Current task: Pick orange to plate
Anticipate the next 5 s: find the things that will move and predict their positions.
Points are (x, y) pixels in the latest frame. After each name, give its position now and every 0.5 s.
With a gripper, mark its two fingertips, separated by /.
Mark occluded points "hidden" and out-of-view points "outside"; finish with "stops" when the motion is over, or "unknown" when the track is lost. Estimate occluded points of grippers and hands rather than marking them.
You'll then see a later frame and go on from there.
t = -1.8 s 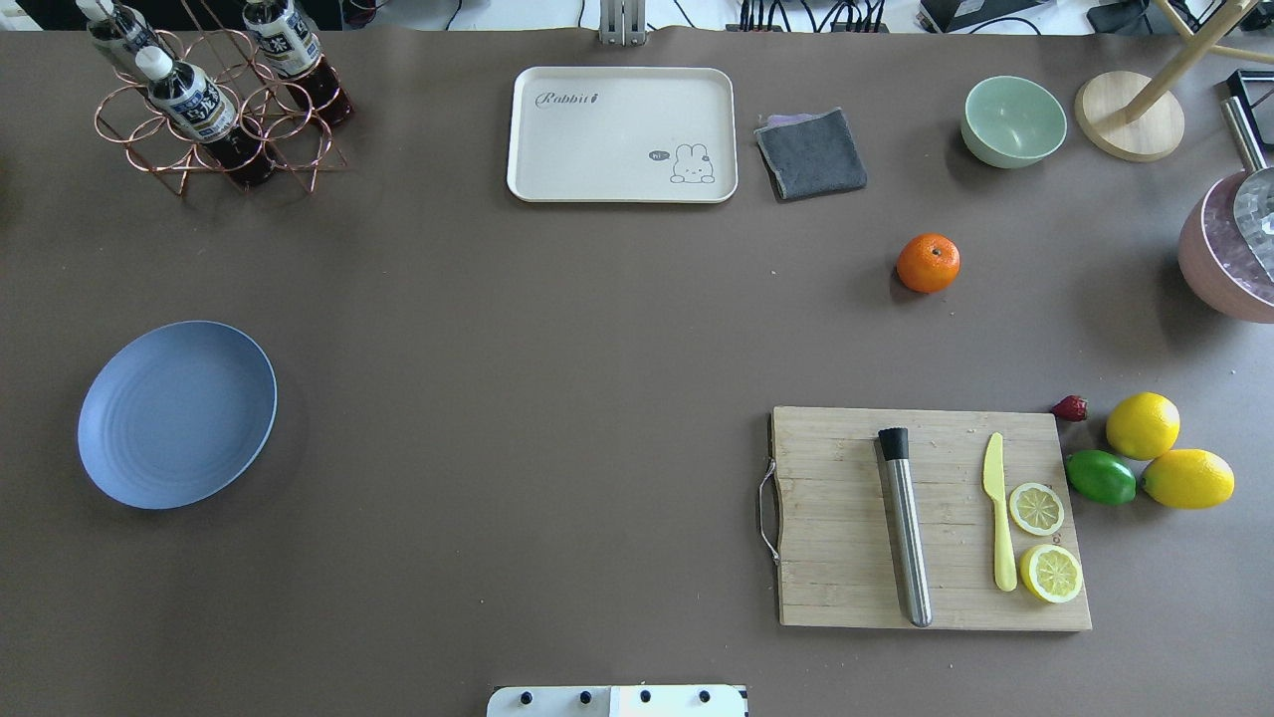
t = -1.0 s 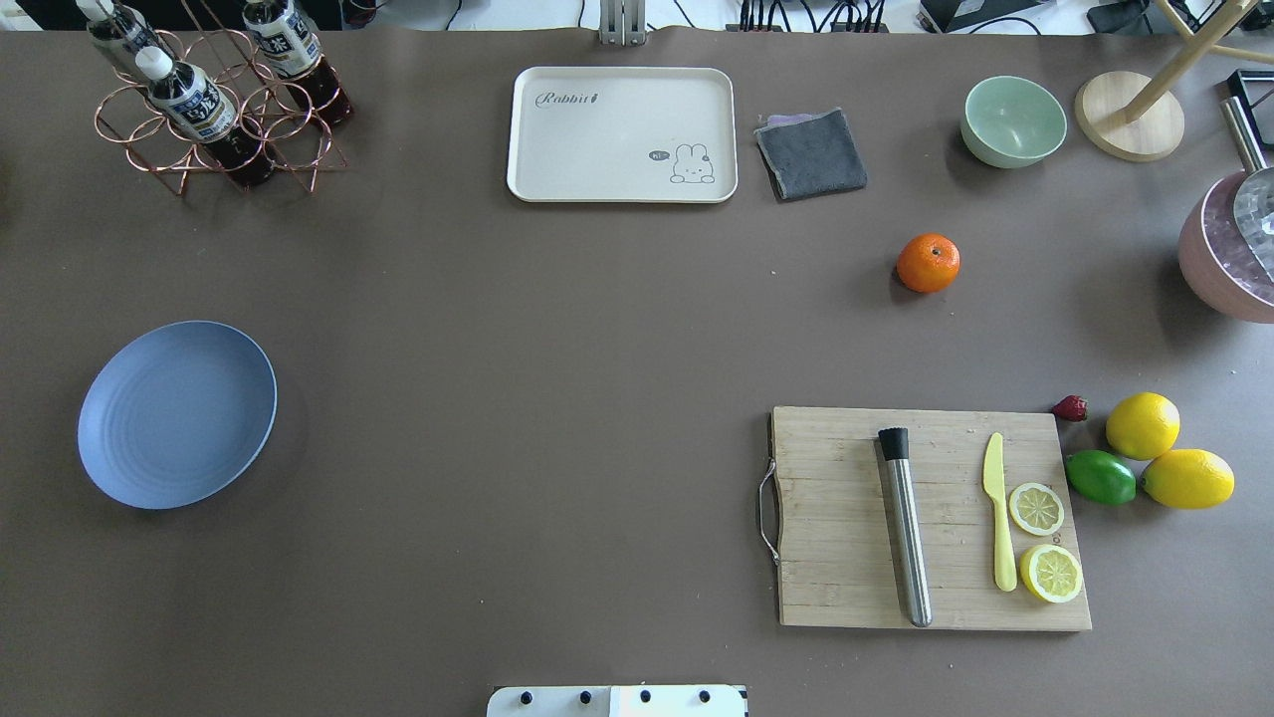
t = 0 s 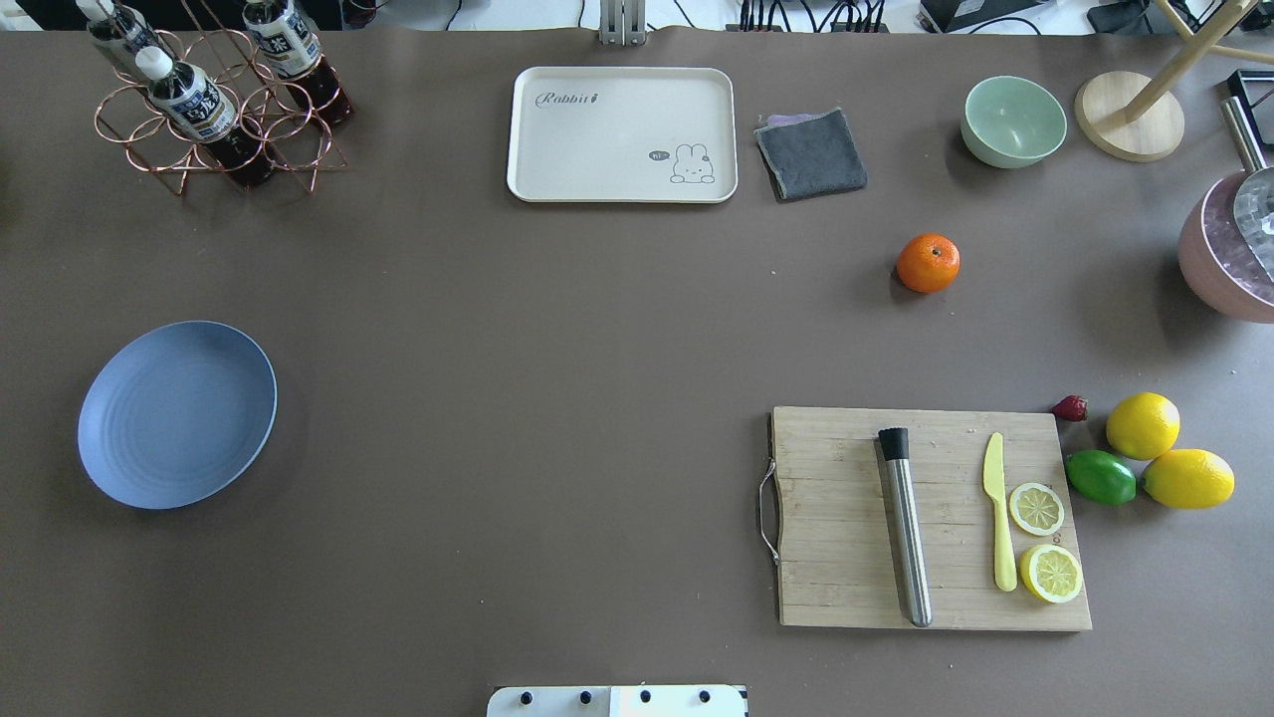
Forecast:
blue plate: (177, 414) (177, 414) (177, 414) (177, 414) (190, 420) (200, 402) (336, 320) (529, 315) (594, 340) (625, 353) (625, 353)
robot's left gripper: outside outside (12, 321)/(71, 326) (90, 383)/(143, 389) (117, 400)/(138, 403) (117, 386)/(119, 386) (241, 309)/(243, 309) (463, 326)/(466, 326) (532, 354)/(536, 354) (496, 334)/(539, 326) (271, 260)/(340, 258)
robot's right gripper: outside outside outside outside outside stops

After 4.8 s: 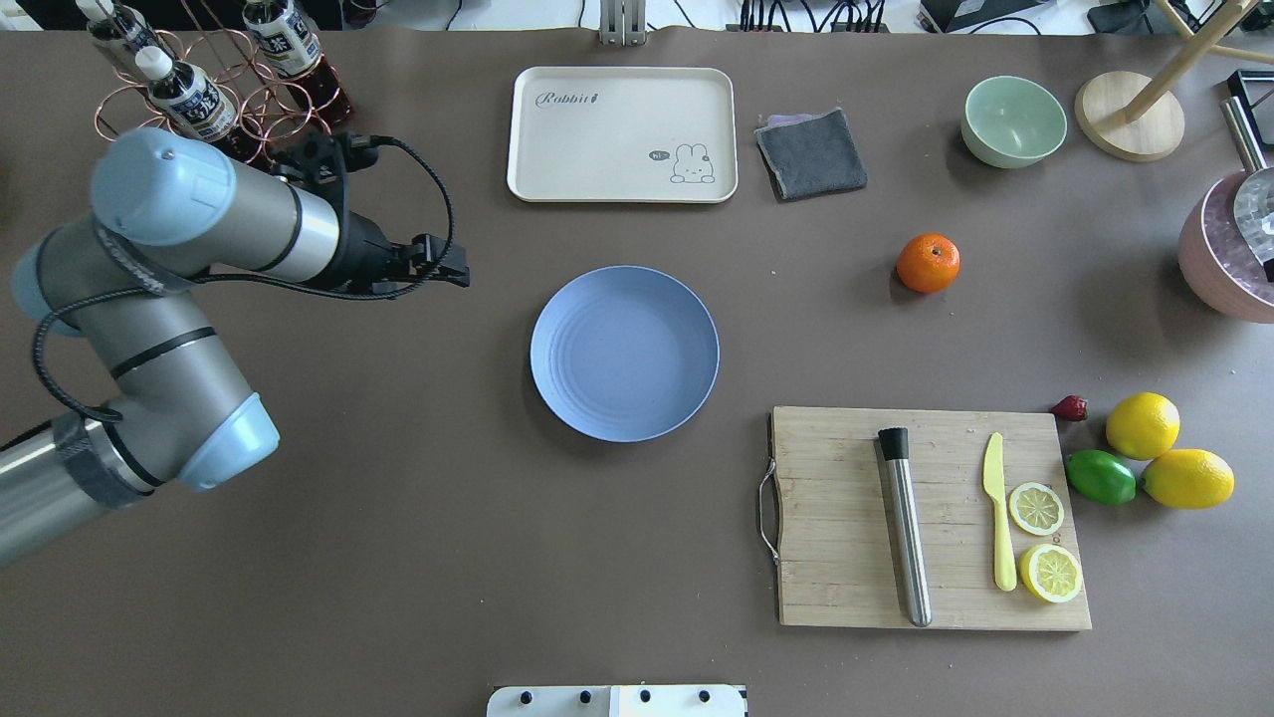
orange: (928, 263) (928, 263) (928, 263) (928, 263) (928, 263) (928, 263) (928, 263) (928, 263) (926, 263) (906, 254) (828, 249)
robot's left gripper: (391, 288)/(456, 277) (81, 222)/(153, 236) outside outside outside outside outside outside outside outside outside
robot's right gripper: (1270, 273)/outside (1268, 275)/outside (1244, 272)/outside (1083, 245)/(1162, 242) (947, 228)/(1018, 227) (901, 243)/(968, 243) (890, 256)/(957, 255) (891, 264)/(958, 262) (889, 269)/(955, 267) (884, 267)/(939, 267) (801, 245)/(858, 253)

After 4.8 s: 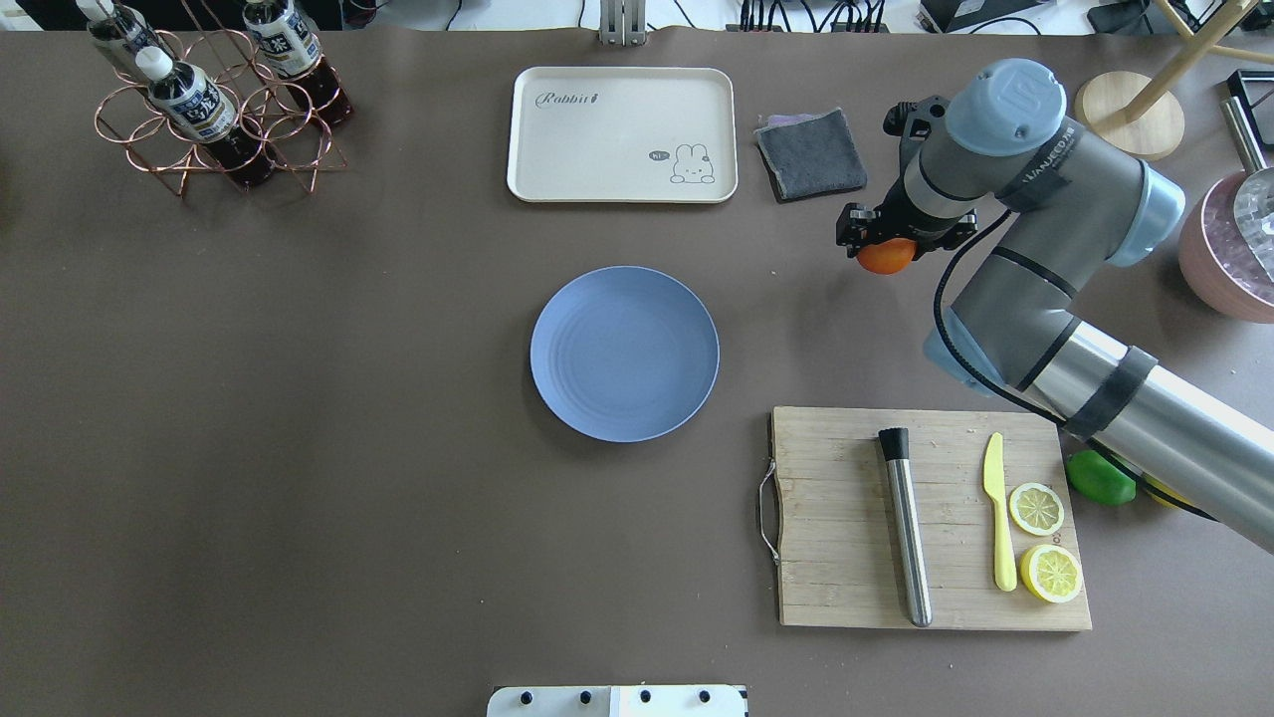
orange: (886, 245) (754, 264) (640, 324) (635, 335) (631, 345) stops
robot's right gripper: (852, 251)/(908, 254) (718, 260)/(775, 276) (612, 322)/(668, 341) (601, 345)/(656, 361) (600, 339)/(660, 355) (656, 254)/(729, 267) (904, 168)/(983, 164) (1220, 169)/outside outside outside outside

